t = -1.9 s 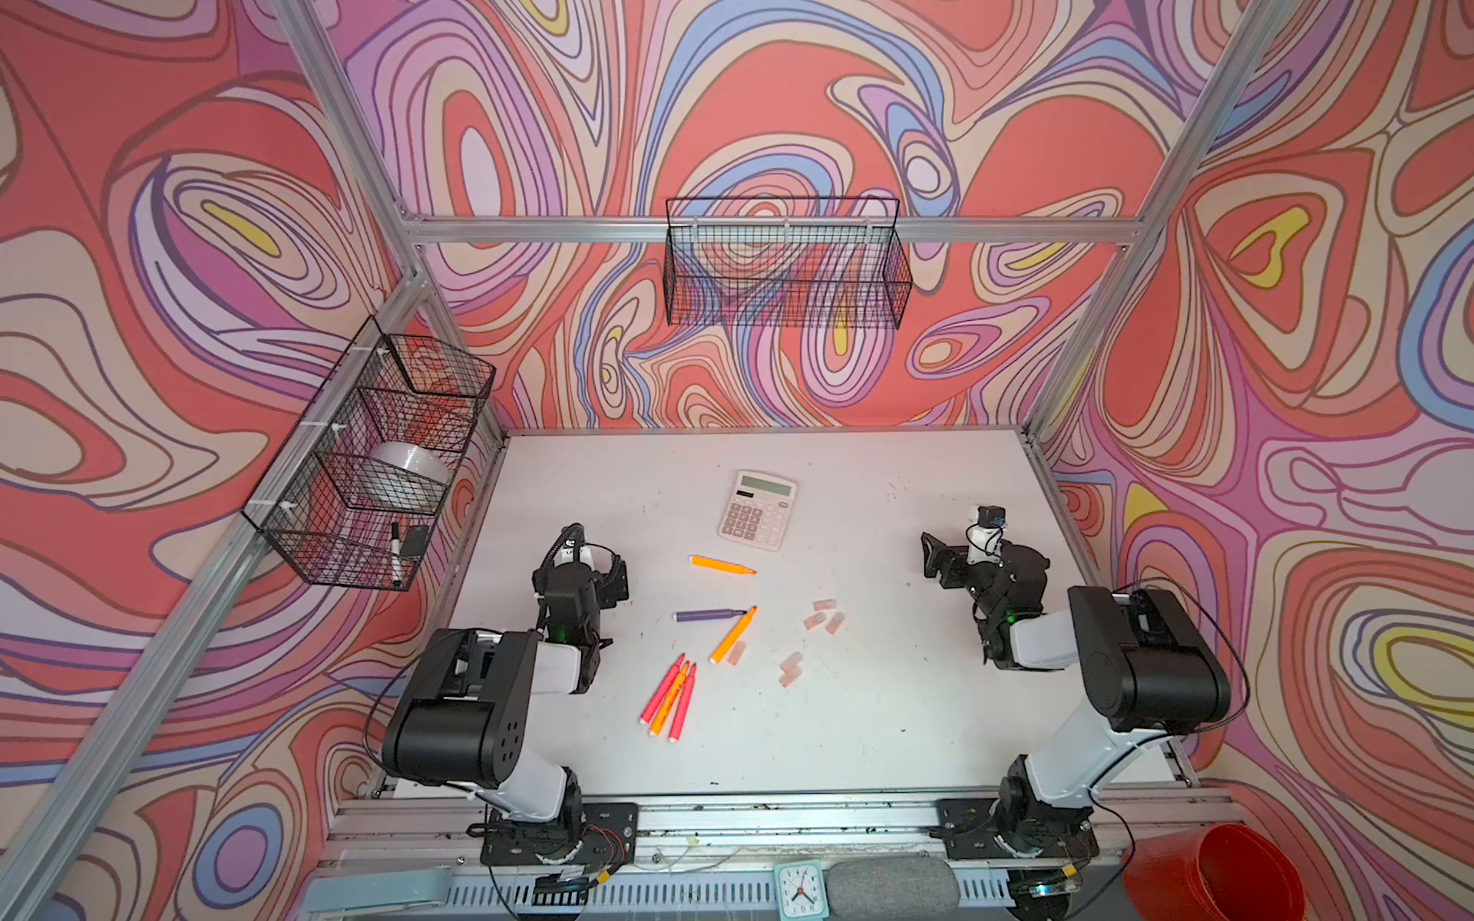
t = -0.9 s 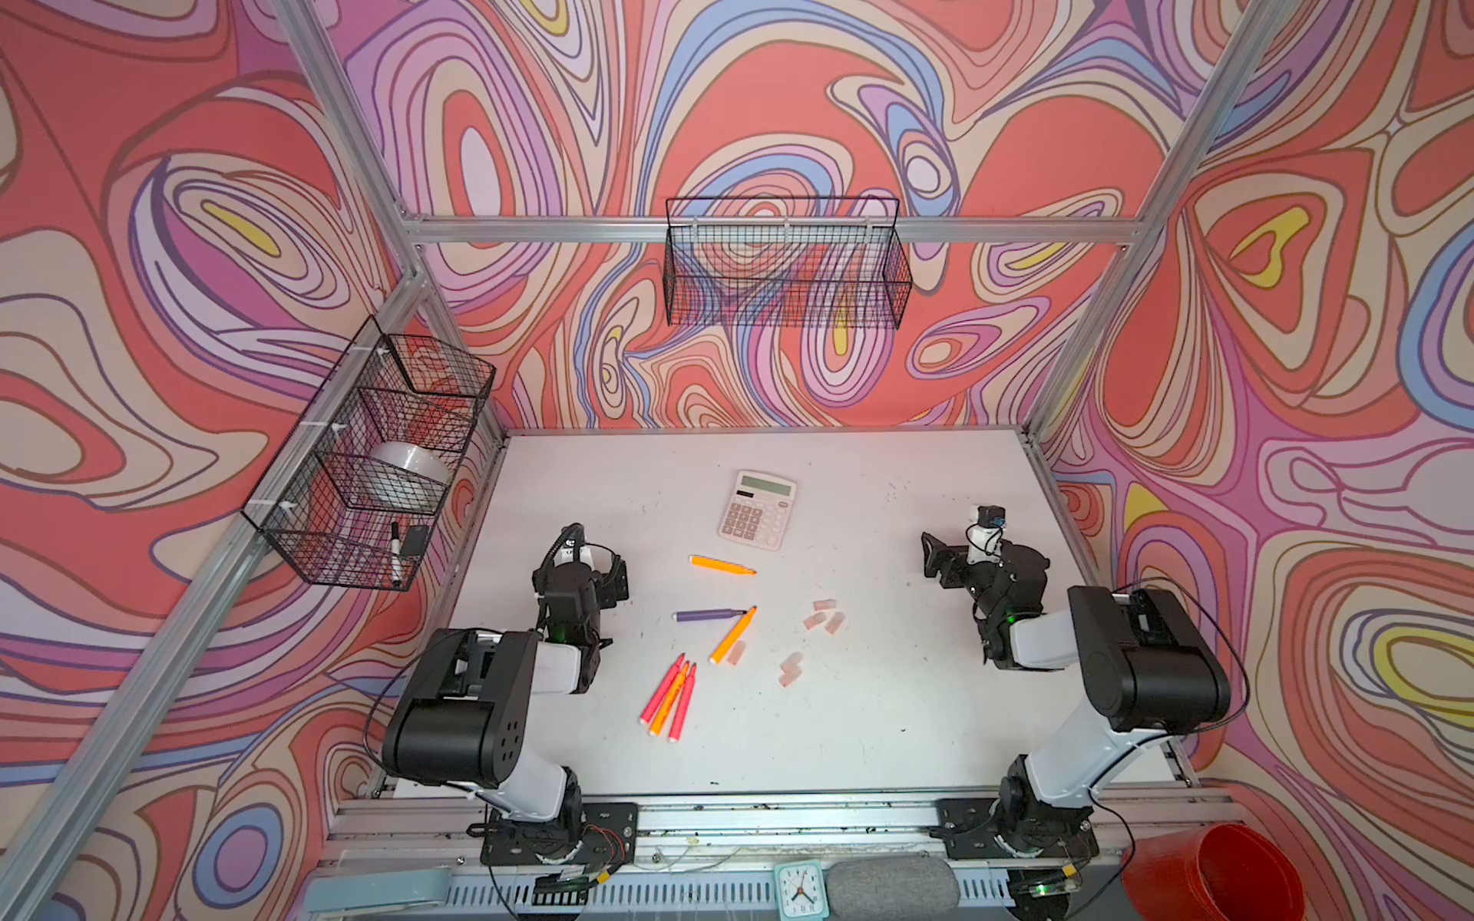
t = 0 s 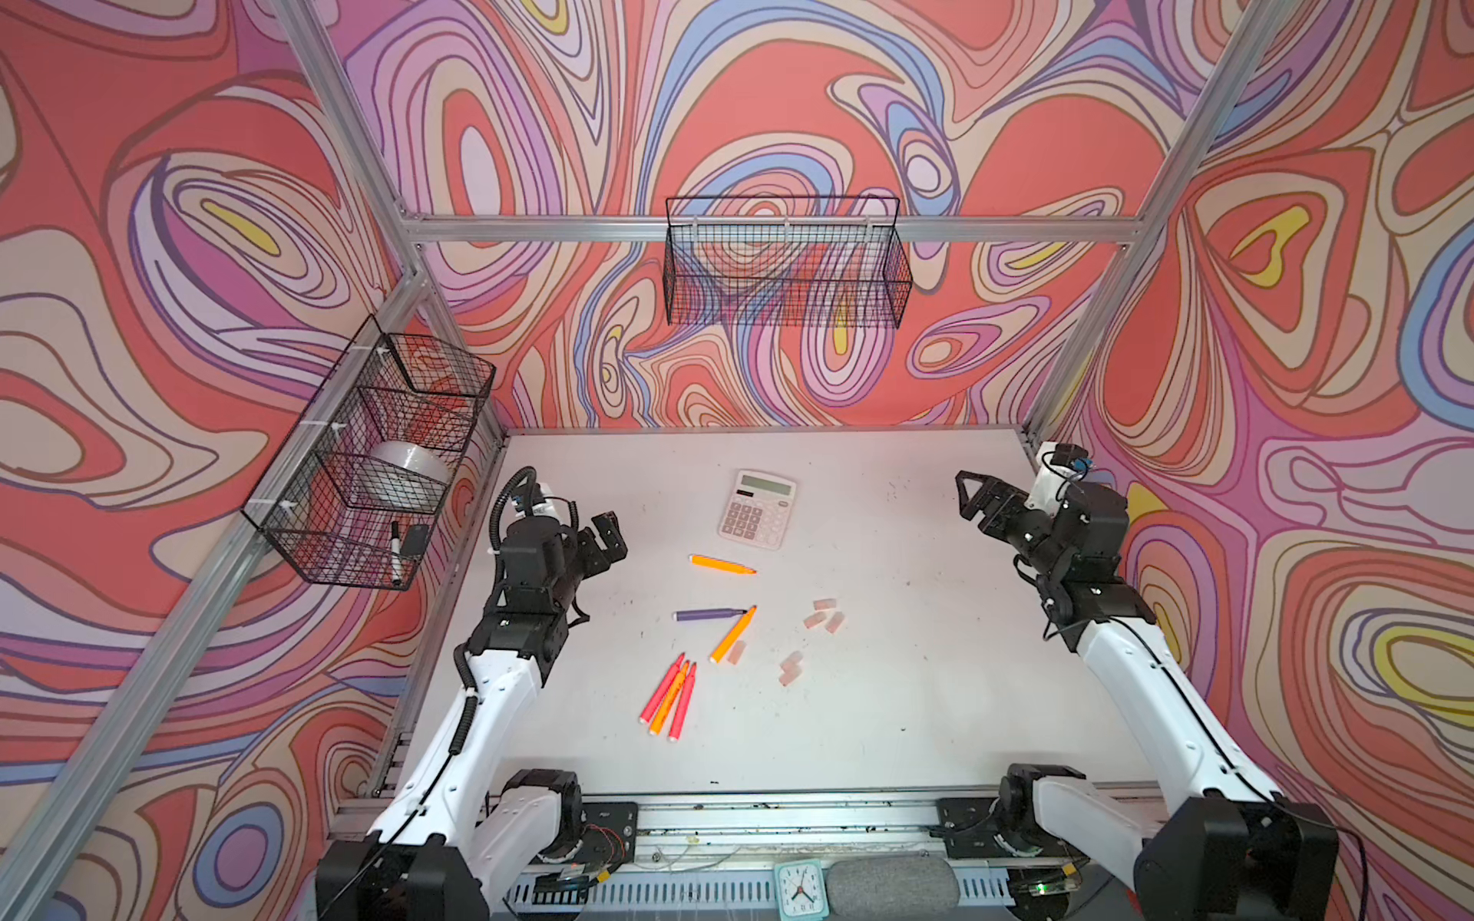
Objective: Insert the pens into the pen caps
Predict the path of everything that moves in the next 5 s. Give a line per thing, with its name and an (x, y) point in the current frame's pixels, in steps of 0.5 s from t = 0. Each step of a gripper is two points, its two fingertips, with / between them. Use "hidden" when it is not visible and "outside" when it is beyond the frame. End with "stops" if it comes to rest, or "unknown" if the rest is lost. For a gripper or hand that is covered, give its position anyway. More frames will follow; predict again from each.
orange pen: (735, 635) (735, 635) (735, 635) hidden hidden hidden hidden (730, 541) (743, 538) (754, 537) (760, 539)
robot's left gripper: (559, 539)/(612, 517) (585, 546)/(628, 528) (709, 630)/(738, 638) (720, 631)/(741, 638) (715, 641)/(731, 647) (720, 643)/(728, 647) (724, 634)/(731, 637) (735, 546)/(742, 547) (747, 554)/(753, 556) stops
robot's right gripper: (958, 476)/(1001, 493) (880, 532)/(907, 542) (887, 548)/(915, 559) (909, 556)/(941, 566) (914, 560)/(948, 570) (914, 562)/(946, 572) (908, 557)/(933, 570) (866, 505)/(880, 518) (772, 505)/(785, 509) (742, 515)/(758, 517) (745, 521)/(749, 521)

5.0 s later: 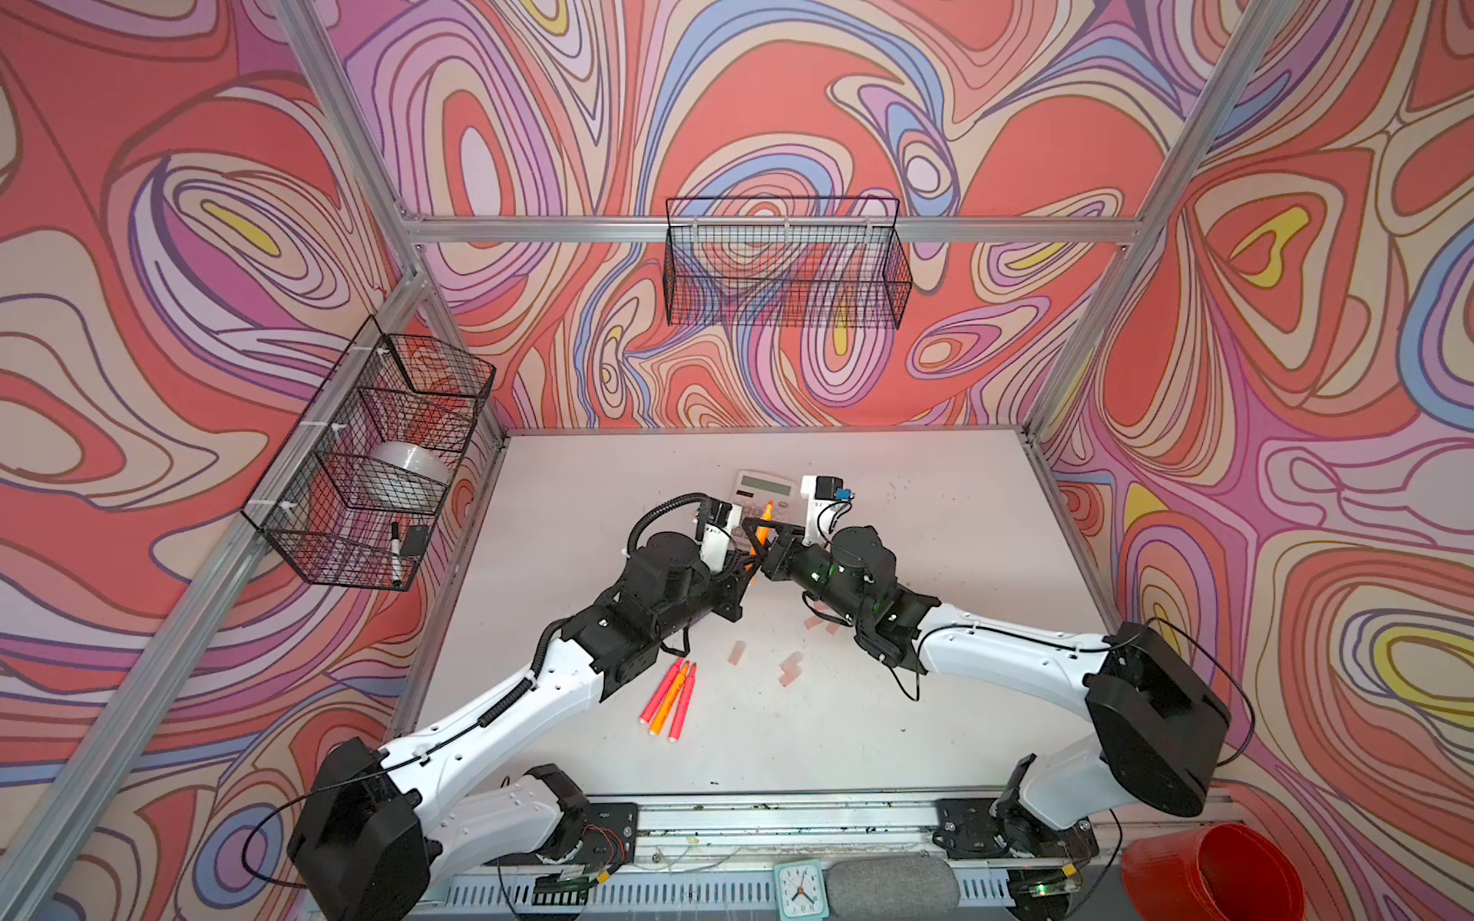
orange pen: (760, 539) (744, 534) (737, 544) (730, 552) (726, 556) (721, 560) stops
robot's left gripper: (751, 557)/(758, 560) (743, 557)/(757, 563) (729, 564)/(745, 571) (735, 567)/(742, 570) (732, 568)/(744, 573) (727, 572)/(746, 581) (730, 579)/(748, 590) stops
robot's right gripper: (745, 521)/(749, 521) (727, 520)/(731, 520) (716, 531)/(720, 531) (715, 534)/(719, 534) (709, 531)/(713, 530) (701, 534)/(706, 533) (706, 544)/(710, 542) (709, 550)/(714, 548) (705, 552)/(710, 549) (698, 558)/(702, 555) (705, 570)/(718, 561)

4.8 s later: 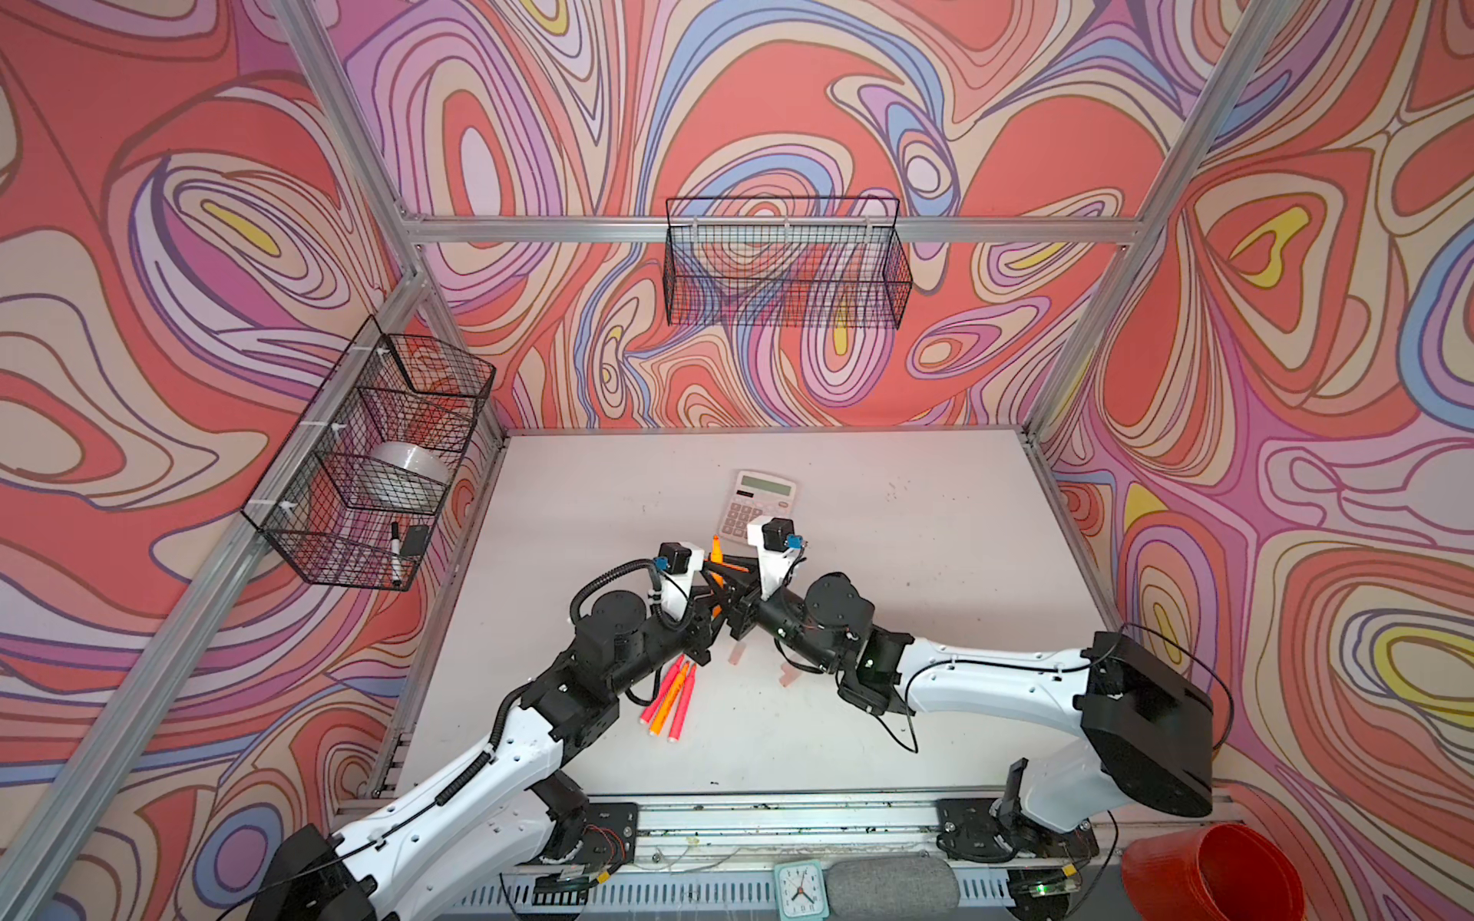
orange pen: (716, 573) (724, 564) (727, 562) (730, 560) (734, 558) (733, 557) (726, 557) (694, 557) stops
robot's left gripper: (731, 590)/(737, 594) (740, 578)/(746, 582) (742, 578)/(748, 583) (744, 575)/(751, 580) (744, 574)/(751, 578) (736, 566)/(746, 572) (733, 564)/(739, 567) (678, 564)/(686, 565) (701, 567)/(708, 569) stops
robot's right gripper: (699, 564)/(706, 559) (702, 561)/(719, 551) (706, 550)/(720, 543) (708, 550)/(722, 544) (720, 544)/(724, 542) (718, 546)/(722, 544) (716, 555)/(742, 544) (751, 623)/(778, 621) (726, 645)/(752, 641) stops

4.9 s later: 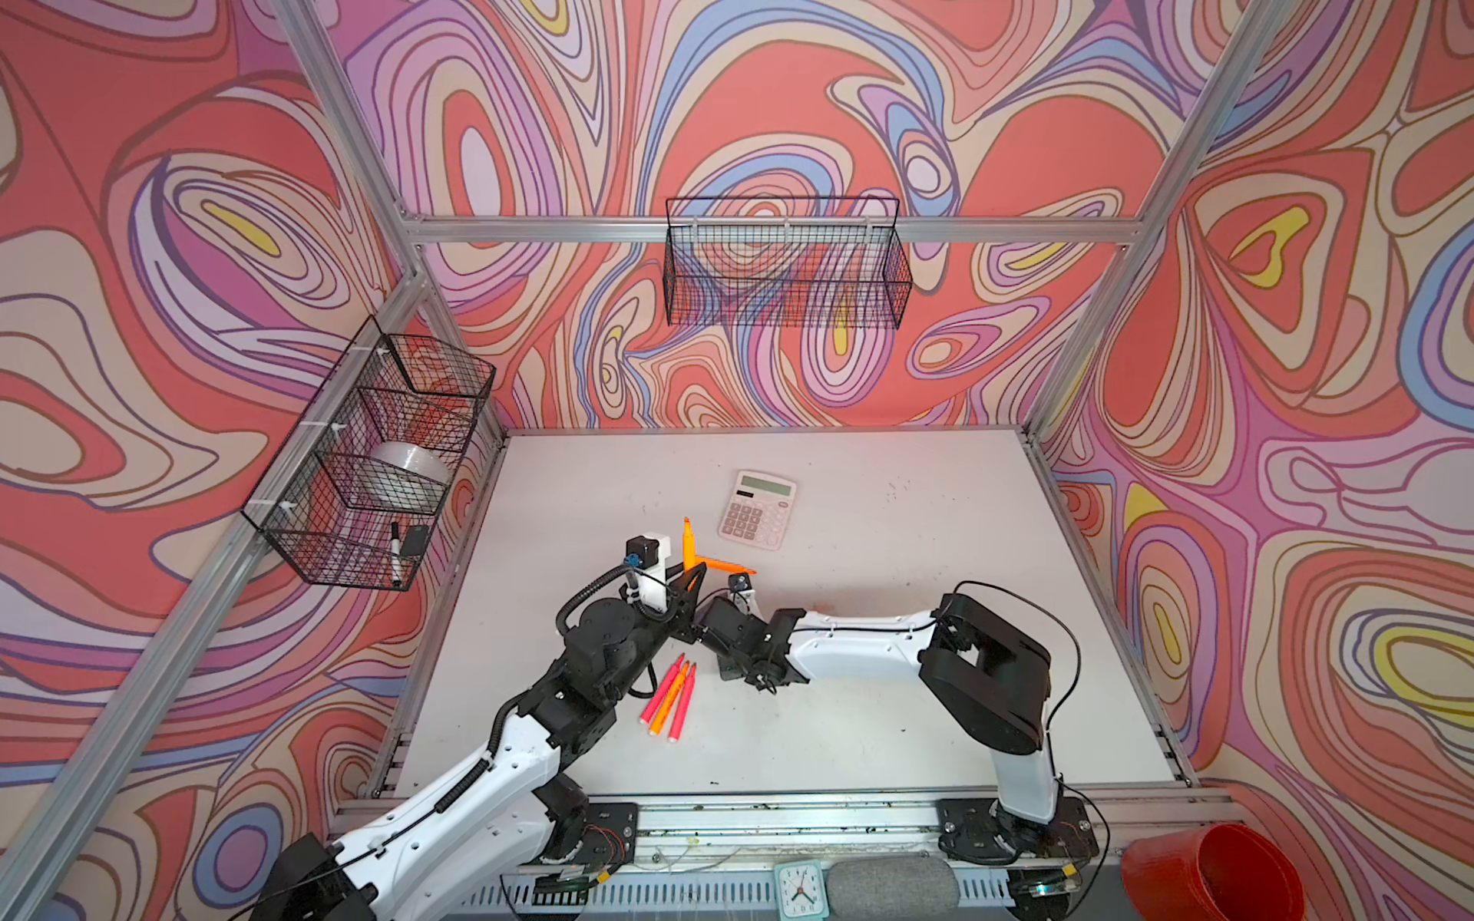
orange pen: (689, 555) (686, 555) (705, 562) (755, 573) (774, 581) (782, 589) (783, 589) (783, 589) (781, 589) (774, 596) (767, 591)
robot's left gripper: (695, 563)/(702, 565) (693, 562)/(700, 564) (715, 570)/(721, 573) (769, 586)/(774, 591) (781, 589)/(786, 595) (790, 600)/(794, 606) (791, 601)/(795, 607) (790, 601)/(794, 607) (790, 599)/(794, 605) (783, 604)/(787, 610) (777, 601)/(781, 607)
robot's right gripper: (735, 647)/(748, 644) (737, 642)/(741, 641) (770, 570)/(775, 570) (839, 524)/(844, 524) (799, 535)/(804, 533) (808, 531)/(813, 530) (804, 529)/(808, 528) (804, 527)/(809, 526) (796, 528)/(801, 528) (787, 544)/(790, 543) (773, 581)/(795, 567)

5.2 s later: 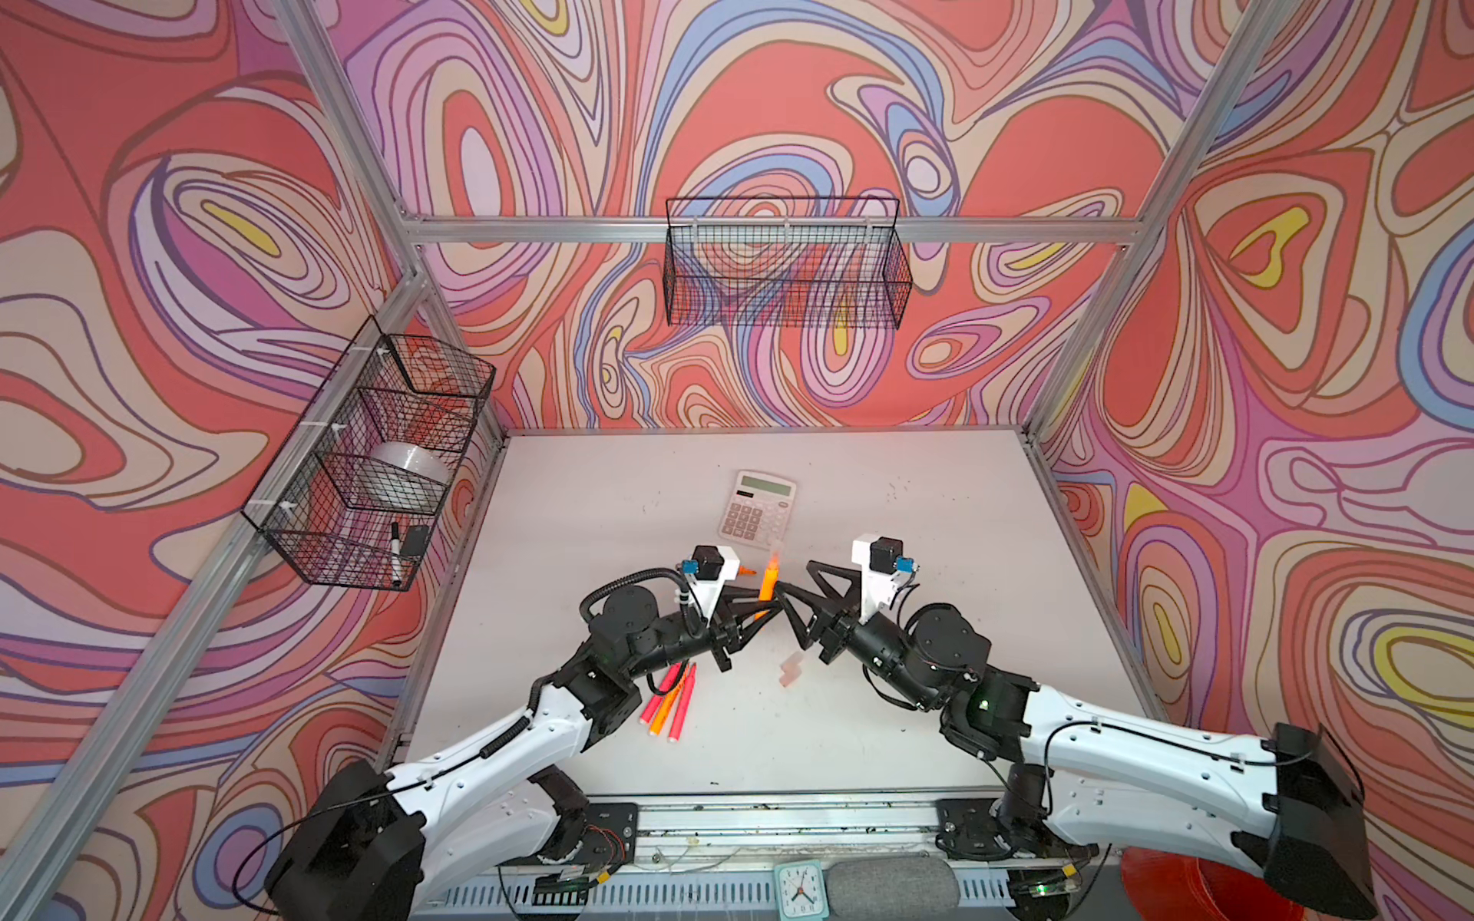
orange pen: (765, 589) (771, 606) (771, 606) (771, 606) (769, 606) (769, 604) (779, 592) (787, 584) (780, 583) (694, 571) (617, 560)
translucent pink pen cap: (774, 550) (785, 571) (785, 571) (785, 571) (783, 571) (783, 569) (796, 558) (806, 550) (799, 549) (700, 539) (610, 530)
robot's left gripper: (777, 598)/(781, 604) (783, 608)/(787, 615) (782, 609)/(786, 616) (780, 607)/(785, 614) (780, 607)/(785, 614) (780, 606)/(784, 613) (780, 589)/(786, 595) (801, 575)/(806, 582) (792, 577)/(796, 583) (706, 562)/(713, 564) (616, 579)/(623, 577)
robot's right gripper: (776, 584)/(806, 565) (780, 550)/(806, 535) (769, 554)/(789, 544) (775, 548)/(780, 546) (771, 553)/(779, 548) (770, 555)/(774, 553) (775, 545)/(779, 543) (802, 530)/(806, 529) (797, 532)/(801, 531) (773, 591)/(811, 579) (909, 574)/(960, 584)

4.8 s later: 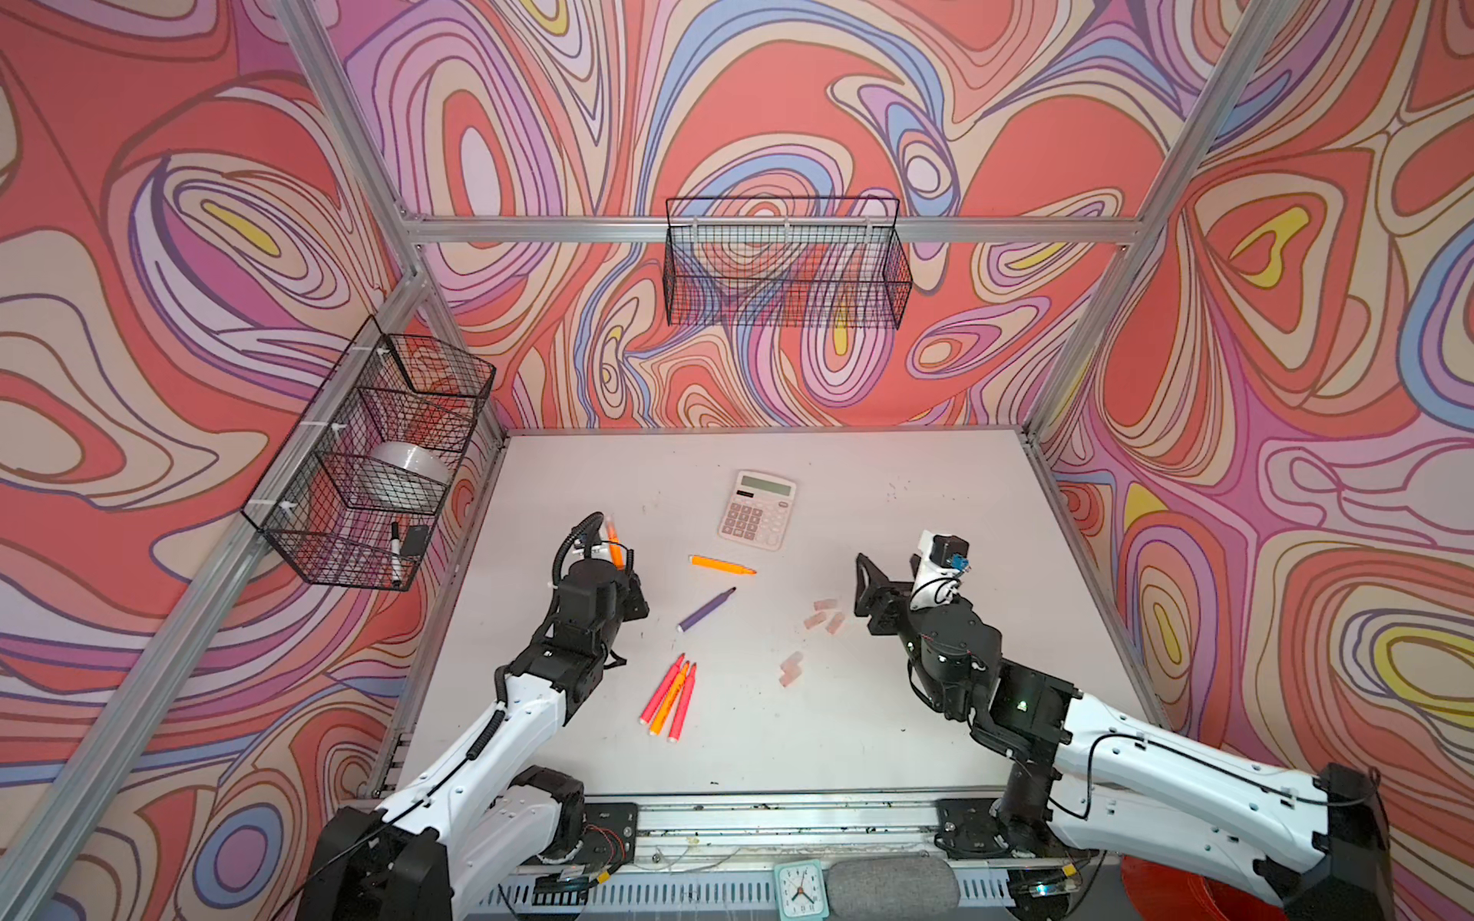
purple pen: (707, 608) (707, 608) (707, 608) (707, 608) (707, 608) (707, 608) (707, 608) (707, 608) (716, 616) (759, 658) (785, 684)
translucent pink pen cap: (610, 530) hidden hidden hidden hidden hidden (633, 553) hidden hidden (633, 553) (633, 553)
robot's left gripper: (622, 571)/(629, 569) (614, 582)/(620, 580) (635, 595)/(642, 592) (640, 590)/(647, 587) (622, 596)/(659, 582) (605, 576)/(654, 559) (657, 561)/(691, 563) (692, 592)/(715, 596) (693, 612)/(716, 616) (693, 620)/(714, 624) (714, 616)/(737, 626)
robot's right gripper: (860, 557)/(910, 558) (915, 577)/(967, 589) (902, 571)/(953, 583) stops

